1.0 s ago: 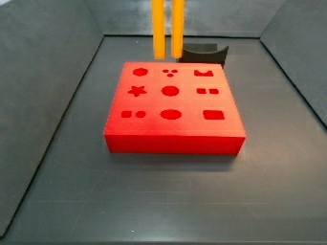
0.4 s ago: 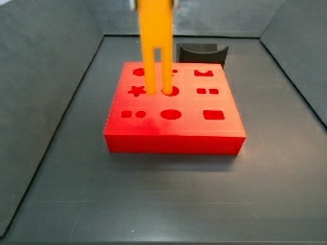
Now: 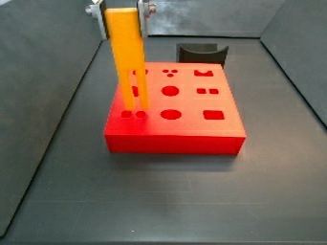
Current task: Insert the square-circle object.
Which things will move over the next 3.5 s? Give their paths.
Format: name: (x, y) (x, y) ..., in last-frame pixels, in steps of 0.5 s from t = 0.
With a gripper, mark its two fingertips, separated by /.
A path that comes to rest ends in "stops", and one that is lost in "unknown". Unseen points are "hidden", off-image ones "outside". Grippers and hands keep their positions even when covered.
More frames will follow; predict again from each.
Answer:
orange two-pronged peg: (129, 55) (126, 61) (127, 65) (127, 69) (126, 73) (126, 78) (127, 85) (128, 93)
robot gripper: (107, 39)/(143, 37) (104, 46)/(139, 44) (106, 49)/(141, 48) (107, 54)/(141, 54) (108, 59)/(141, 59) (109, 65)/(142, 66) (111, 73)/(142, 75) (112, 81)/(143, 84)

